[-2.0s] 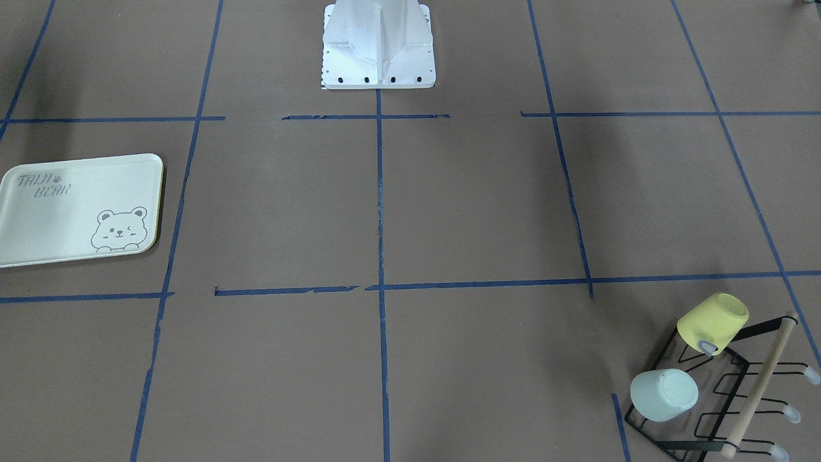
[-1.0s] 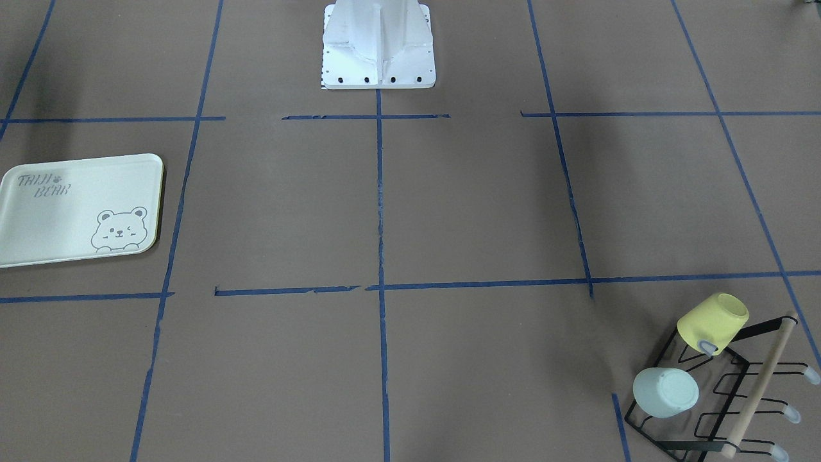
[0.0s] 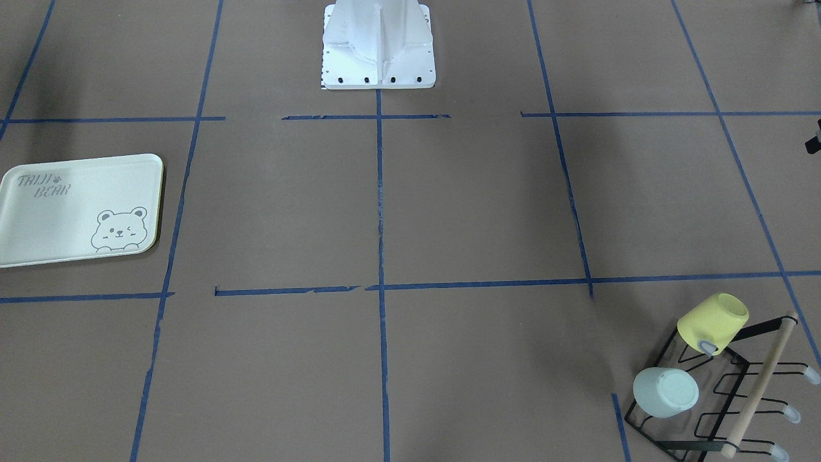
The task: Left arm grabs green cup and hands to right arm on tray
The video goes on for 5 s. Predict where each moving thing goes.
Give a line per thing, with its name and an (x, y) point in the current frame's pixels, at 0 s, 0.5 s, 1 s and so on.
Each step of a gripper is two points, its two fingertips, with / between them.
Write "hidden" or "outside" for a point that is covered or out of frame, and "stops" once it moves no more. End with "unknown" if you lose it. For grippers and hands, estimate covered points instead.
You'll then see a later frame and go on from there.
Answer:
pale green cup: (665, 394) (665, 394) (665, 394) (665, 394) (665, 394) (665, 394) (664, 392) (662, 389) (660, 385) (666, 347) (582, 278)
robot's left gripper: outside/(809, 150) (809, 221)/(759, 221) (760, 306)/(702, 311) (720, 369)/(658, 377) (705, 394)/(644, 403) (710, 398)/(651, 407) (707, 393)/(650, 402) (704, 386)/(650, 395) (685, 383)/(646, 389) (704, 347)/(661, 355) (624, 271)/(586, 280)
robot's right gripper: outside outside outside outside outside outside outside outside outside outside (5, 159)/outside

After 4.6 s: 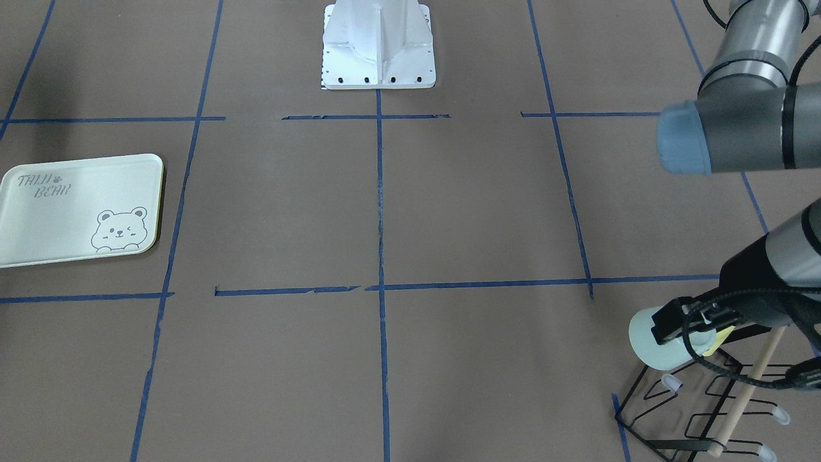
pale green cup: (668, 336) (553, 259) (452, 189) (386, 127) (355, 68) (338, 36) (330, 18) (324, 13) (319, 10) (322, 10) (306, 29)
robot's left gripper: (700, 330)/(657, 338) (587, 248)/(551, 257) (464, 181)/(435, 183) (408, 131)/(387, 126) (375, 82)/(362, 68) (348, 34)/(343, 14) (345, 26)/(342, 7) (335, 19)/outside (332, 17)/outside (339, 24)/outside (354, 36)/(356, 4)
robot's right gripper: outside (32, 165)/outside (130, 168)/(84, 182) (198, 127)/(166, 147) (241, 49)/(225, 85) outside/(276, 37) outside/(293, 21) outside/(306, 15) outside/(319, 3) outside outside

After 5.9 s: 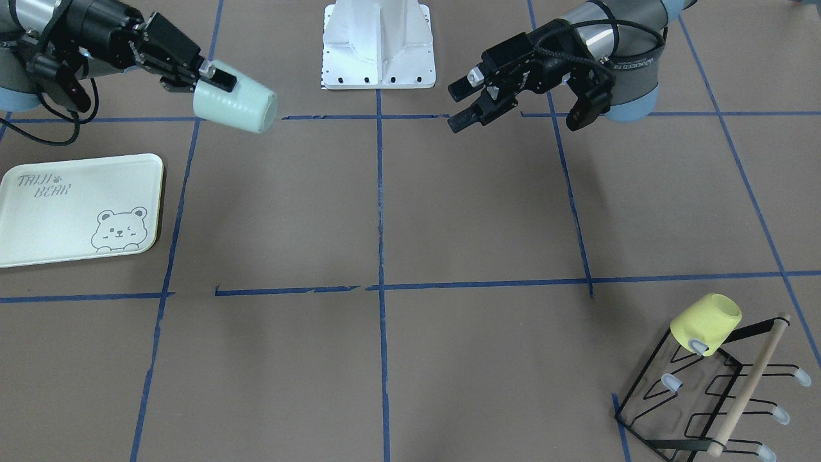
pale green cup: (236, 99) (141, 174) (88, 196) (48, 206) (54, 199) stops
robot's left gripper: (449, 128)/(450, 98) (494, 176)/(467, 170) (579, 187)/(536, 189) (641, 154)/(592, 156) (649, 144)/(599, 145) (648, 142)/(598, 143) (646, 140)/(596, 141) (645, 140)/(595, 140) (653, 137)/(603, 137) (717, 123)/(664, 120) (816, 118)/(764, 108)
robot's right gripper: (234, 89)/(234, 90) (146, 174)/(145, 174) (95, 211)/(94, 211) (74, 201)/(72, 201) (83, 195)/(81, 195) (75, 196)/(73, 197) (73, 197)/(72, 197) (89, 194)/(61, 197) (55, 162)/outside outside outside

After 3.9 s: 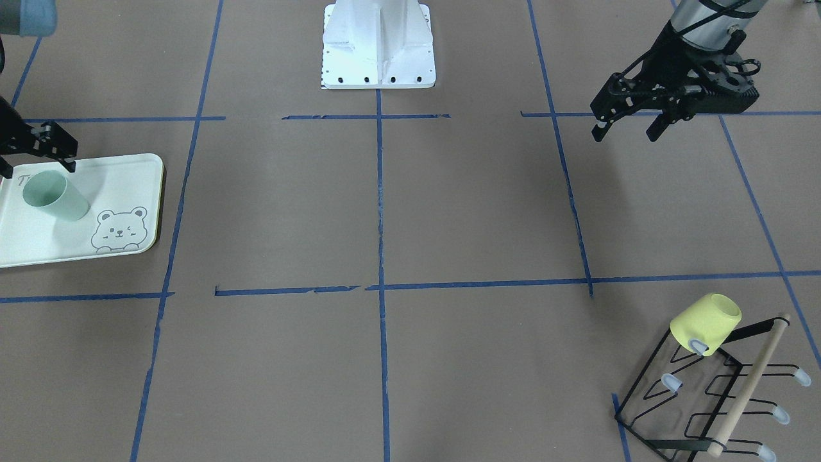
robot's left gripper: (649, 138)/(598, 138) (698, 126)/(646, 124) (800, 117)/(747, 108) outside/(806, 111) outside/(820, 114) outside/(818, 111) outside/(818, 112) outside/(817, 112) outside/(818, 125) outside/(819, 130) outside/(820, 132)
robot's right gripper: (71, 170)/(14, 175) outside outside outside outside outside outside outside outside outside outside

